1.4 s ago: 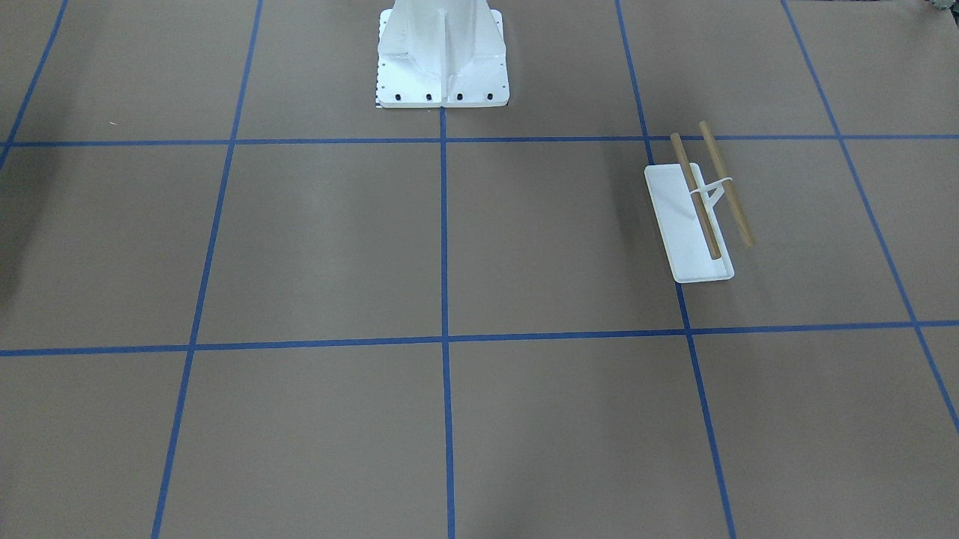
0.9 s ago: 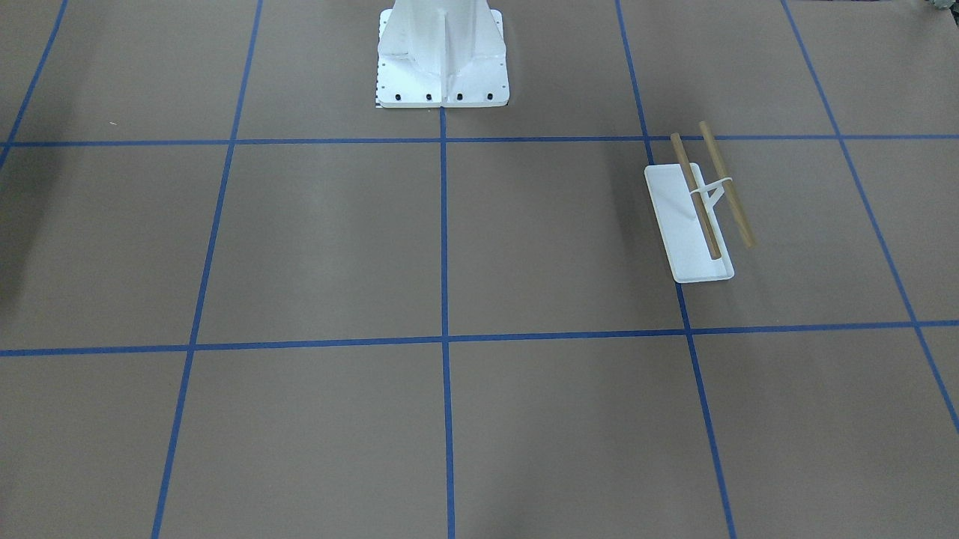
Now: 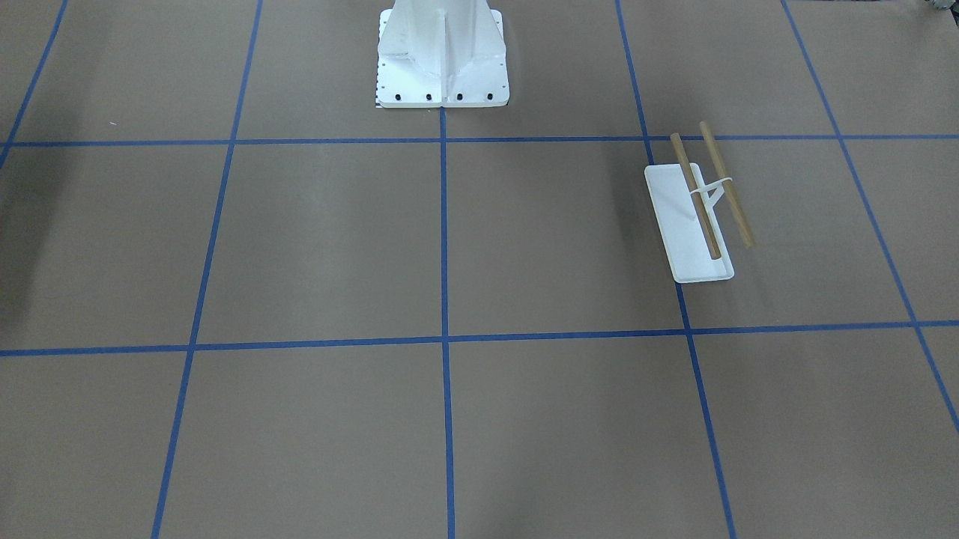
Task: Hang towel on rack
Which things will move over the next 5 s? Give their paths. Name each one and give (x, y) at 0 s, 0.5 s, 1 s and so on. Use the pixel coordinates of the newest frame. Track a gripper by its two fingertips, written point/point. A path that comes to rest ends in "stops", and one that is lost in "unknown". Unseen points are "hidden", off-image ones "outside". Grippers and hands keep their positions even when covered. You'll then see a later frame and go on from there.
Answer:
blue and grey towel: hidden hidden hidden hidden hidden hidden hidden (286, 245) (349, 236) (412, 227) (445, 220)
robot's left gripper: outside outside outside outside outside outside (899, 221)/(860, 223) (726, 215)/(687, 233) (594, 194)/(559, 224) (542, 197)/(511, 232) (534, 208)/(502, 242)
robot's right gripper: outside outside outside outside outside outside (134, 186)/(133, 186) (263, 177)/(262, 178) (374, 177)/(373, 178) (427, 157)/(427, 158) (454, 137)/(454, 138)

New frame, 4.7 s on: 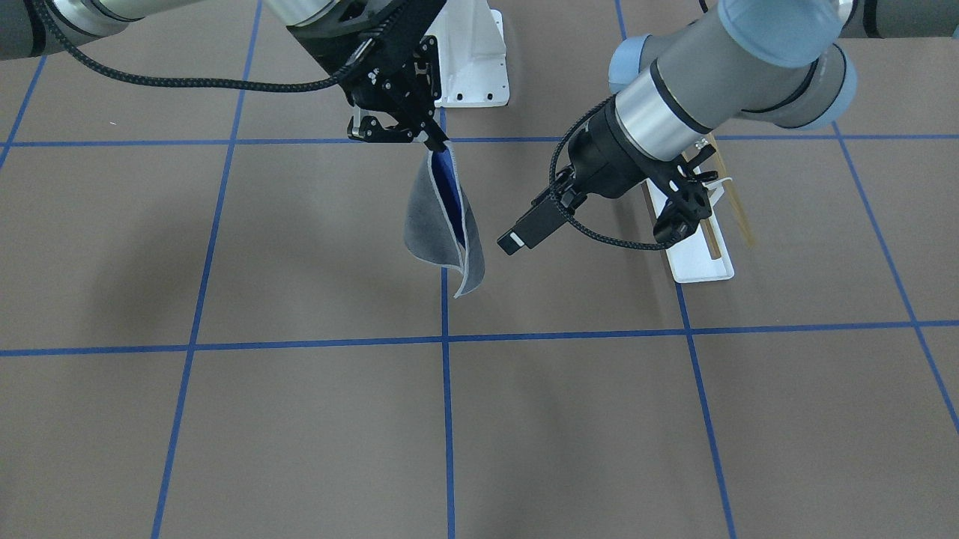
blue and grey towel: (444, 223) (447, 217) (450, 211) (454, 205) (470, 208) (521, 203) (572, 197) (626, 192) (687, 199) (705, 204) (723, 209)
robot's left gripper: (539, 208)/(508, 242) (523, 202)/(490, 235) (502, 189)/(467, 217) (485, 201)/(475, 208) (479, 201)/(478, 201) (484, 200)/(483, 200) (558, 193)/(558, 193) (640, 151)/(639, 152) (713, 166)/(713, 166) (767, 177)/(767, 177) (790, 182)/(790, 183)
robot's right gripper: (442, 147)/(441, 148) (460, 134)/(459, 135) (460, 133)/(460, 134) (449, 127)/(448, 128) (443, 116)/(437, 127) (440, 92)/(408, 139) (353, 123)/(301, 172) (291, 163)/(224, 202) (287, 178)/(219, 212) (284, 182)/(216, 216) (272, 188)/(202, 220)

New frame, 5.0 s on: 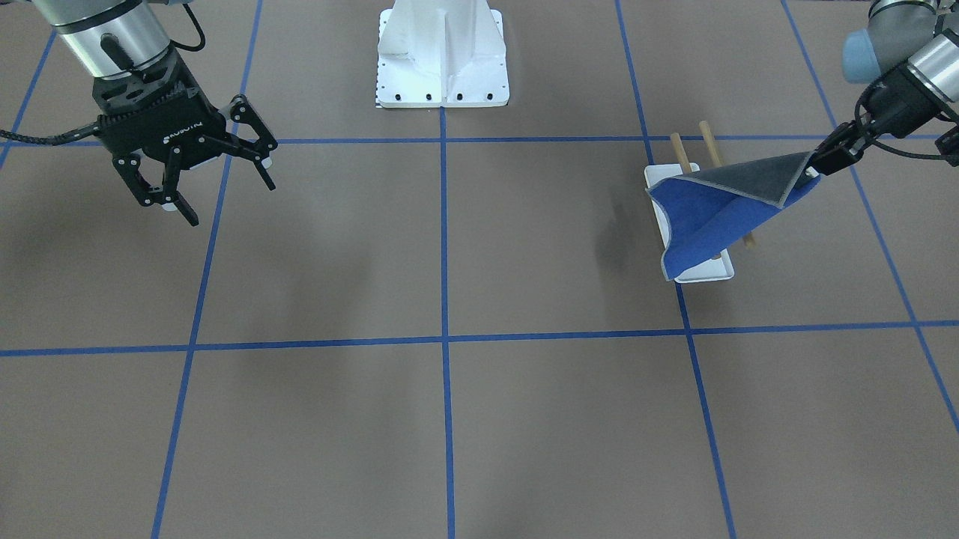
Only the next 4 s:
blue and grey towel: (724, 210) (717, 213) (710, 217) stops
robot's left gripper: (792, 182)/(792, 182) (804, 181)/(804, 181) (817, 180)/(816, 194) (847, 183)/(847, 201) (950, 211)/(923, 212) outside outside/(931, 196) outside/(921, 174) outside/(922, 172)
robot's right gripper: (271, 189)/(201, 221) (258, 206)/(187, 235) (246, 223)/(175, 250) (217, 244)/(144, 269) (69, 278)/outside outside outside outside outside

